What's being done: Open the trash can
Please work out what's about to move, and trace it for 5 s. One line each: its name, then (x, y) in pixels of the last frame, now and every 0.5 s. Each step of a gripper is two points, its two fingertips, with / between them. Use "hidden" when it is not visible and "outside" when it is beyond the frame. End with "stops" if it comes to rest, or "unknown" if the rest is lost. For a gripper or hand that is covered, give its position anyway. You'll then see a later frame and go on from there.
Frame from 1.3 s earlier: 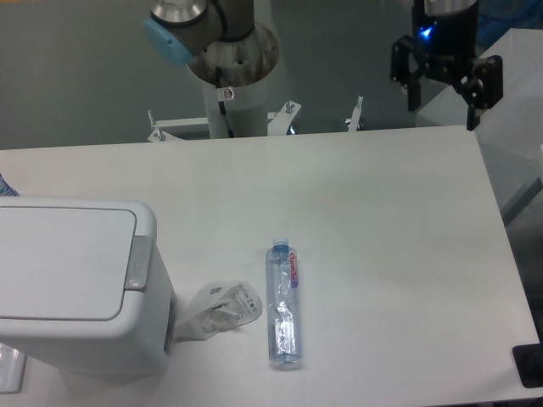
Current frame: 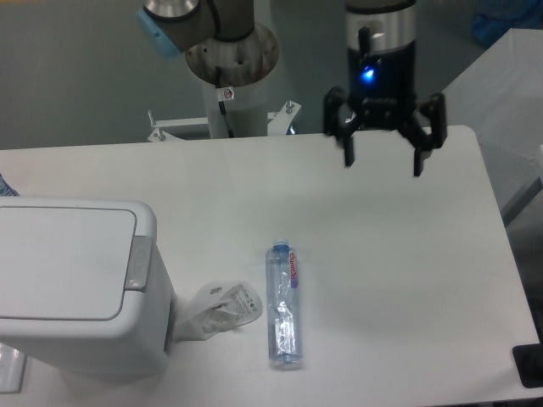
white trash can lid: (64, 263) (64, 263) (64, 263) (64, 263) (64, 263) (64, 263) (64, 263) (64, 263) (64, 263) (64, 263) (35, 247)
gripper: (412, 175)/(349, 167) (347, 223)/(278, 225) (269, 249)/(199, 254) (236, 254)/(166, 259) (216, 267)/(147, 271) (209, 272)/(141, 276) (210, 277)/(143, 282) (211, 279)/(144, 284) stops

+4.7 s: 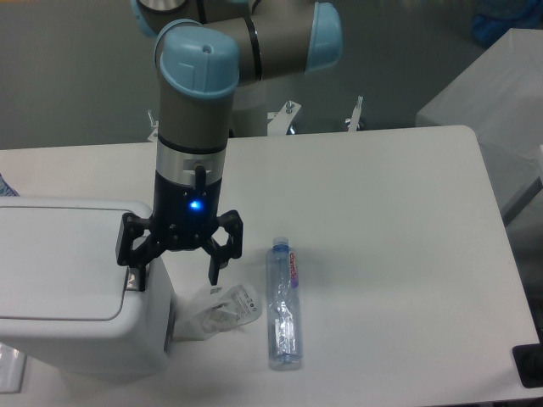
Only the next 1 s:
white trash can lid: (64, 263) (20, 239) hidden

